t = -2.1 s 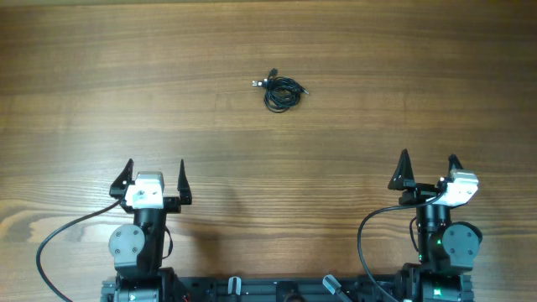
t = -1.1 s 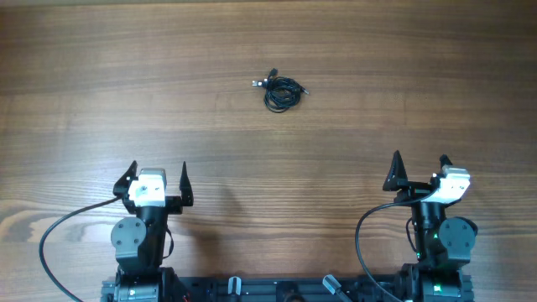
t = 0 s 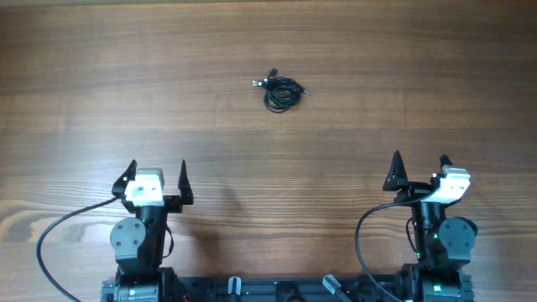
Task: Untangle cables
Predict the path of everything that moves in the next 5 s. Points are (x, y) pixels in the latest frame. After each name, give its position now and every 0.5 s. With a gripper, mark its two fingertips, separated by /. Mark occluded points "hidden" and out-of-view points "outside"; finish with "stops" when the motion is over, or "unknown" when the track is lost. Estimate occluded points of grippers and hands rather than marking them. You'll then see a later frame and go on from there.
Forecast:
robot's left gripper: (137, 161)/(182, 162) (128, 159)/(176, 158) (127, 143)/(174, 140) (147, 125)/(190, 125) (195, 90)/(234, 94) (211, 81)/(250, 88) (202, 83)/(242, 75) (201, 90)/(241, 80) (198, 89)/(238, 80) (200, 66)/(241, 59) (199, 35)/(240, 27)

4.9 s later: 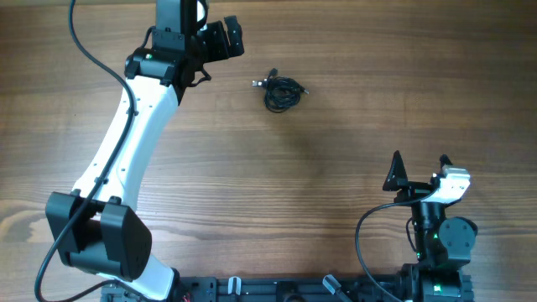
black cable bundle: (281, 91) (281, 91) (281, 91) (281, 91) (281, 91) (281, 91) (282, 92) (287, 98) (293, 96) (308, 60) (329, 52)
robot's left gripper: (199, 38)/(240, 31) (181, 41)/(224, 32) (180, 41)/(222, 32) (193, 54)/(234, 45) (235, 75)/(272, 68) (249, 90)/(285, 85) (262, 94)/(274, 93) (263, 101)/(280, 97) (280, 101)/(280, 100) (280, 49)/(280, 49) (301, 45)/(302, 45)

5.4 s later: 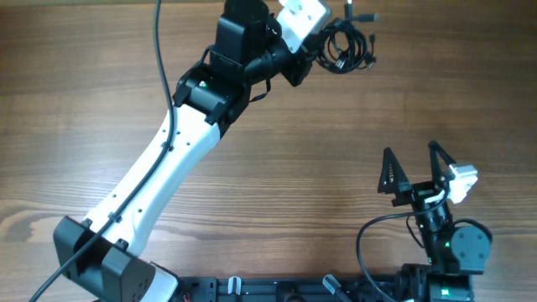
black cable bundle: (345, 45) (339, 50) (335, 68) (339, 91) (347, 112) (346, 124) (347, 130) (352, 123) (355, 110) (344, 79) (326, 27)
robot's left gripper: (326, 34)/(326, 34) (332, 42)/(332, 43) (296, 47)/(296, 48) (333, 75)/(333, 76) (306, 78)/(306, 79) (302, 82)/(302, 83) (341, 105)/(341, 105) (343, 101)/(343, 102) (349, 81)/(349, 82) (326, 55)/(326, 56) (303, 1)/(303, 1)
robot's right gripper: (387, 148)/(430, 142) (354, 152)/(389, 110) (370, 130)/(403, 101) (371, 129)/(400, 104) (363, 133)/(396, 104) (356, 147)/(385, 105) (355, 131)/(377, 102) (357, 118)/(377, 101) (356, 118)/(376, 103) (359, 114)/(378, 94) (366, 101)/(388, 84)

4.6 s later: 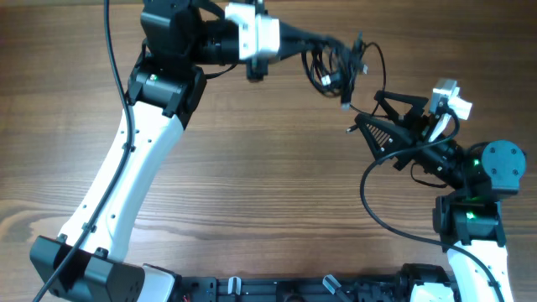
black cable bundle: (338, 69) (323, 17) (342, 23) (363, 36) (361, 37) (352, 34) (334, 23) (330, 40) (345, 56) (345, 63) (352, 81)
robot's left gripper: (321, 41)/(321, 41) outside (316, 9)/(316, 9) (339, 25)/(339, 26) (353, 38)/(354, 38) (345, 24)/(345, 24) (308, 1)/(308, 1) (311, 19)/(311, 19) (336, 38)/(337, 38) (334, 43)/(334, 43) (344, 60)/(344, 60)
robot's right gripper: (358, 116)/(376, 95) (371, 95)/(398, 78) (372, 91)/(404, 61) (376, 82)/(398, 61) (388, 67)/(388, 66) (379, 76)/(379, 75) (369, 85)/(395, 60) (364, 89)/(405, 56) (365, 89)/(405, 59) (379, 76)/(425, 56) (376, 78)/(421, 54)

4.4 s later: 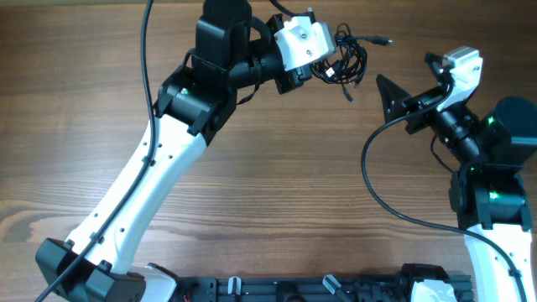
black cable bundle: (344, 60) (351, 78) (357, 96) (356, 97) (348, 83) (336, 63) (341, 69) (350, 83) (357, 89) (368, 84) (379, 70)
robot's left gripper: (334, 42)/(334, 43) (341, 54)/(341, 54) (351, 78)/(351, 79) (351, 90)/(351, 90) (331, 46)/(331, 46) (323, 38)/(323, 38) (323, 38)/(323, 38) (338, 55)/(338, 56) (353, 76)/(353, 76) (346, 46)/(358, 91) (318, 41)/(351, 58)
robot's right gripper: (379, 76)/(425, 56) (380, 76)/(426, 56) (362, 93)/(402, 56) (389, 67)/(438, 54) (386, 77)/(432, 67) (389, 81)/(437, 67) (390, 80)/(436, 68) (369, 92)/(407, 69) (366, 94)/(381, 78) (374, 85)/(375, 84) (393, 62)/(393, 62)

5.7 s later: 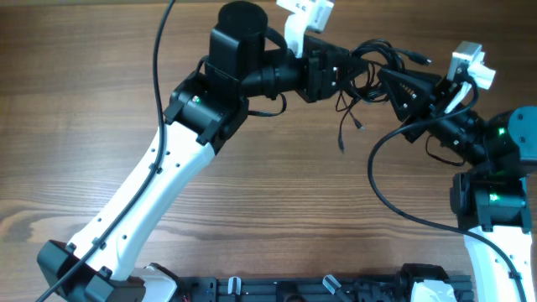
black cable bundle: (373, 75) (367, 75) (357, 72) (361, 80) (373, 88) (368, 84) (360, 72) (376, 84) (379, 86) (377, 90) (381, 81)
robot's left gripper: (353, 57)/(364, 64) (355, 61)/(355, 61) (346, 59)/(346, 59) (351, 67)/(351, 67) (367, 79)/(367, 79) (365, 76)/(365, 77) (348, 57)/(348, 58) (374, 74)/(374, 74) (379, 71)/(385, 83) (351, 39)/(383, 82) (292, 24)/(328, 39)
robot's right gripper: (381, 70)/(382, 70) (374, 84)/(404, 59) (393, 75)/(427, 56) (391, 80)/(424, 60) (392, 79)/(425, 60) (394, 76)/(429, 58) (386, 86)/(418, 62) (384, 90)/(413, 65) (397, 78)/(398, 77) (398, 76)/(398, 75) (404, 66)/(405, 66)

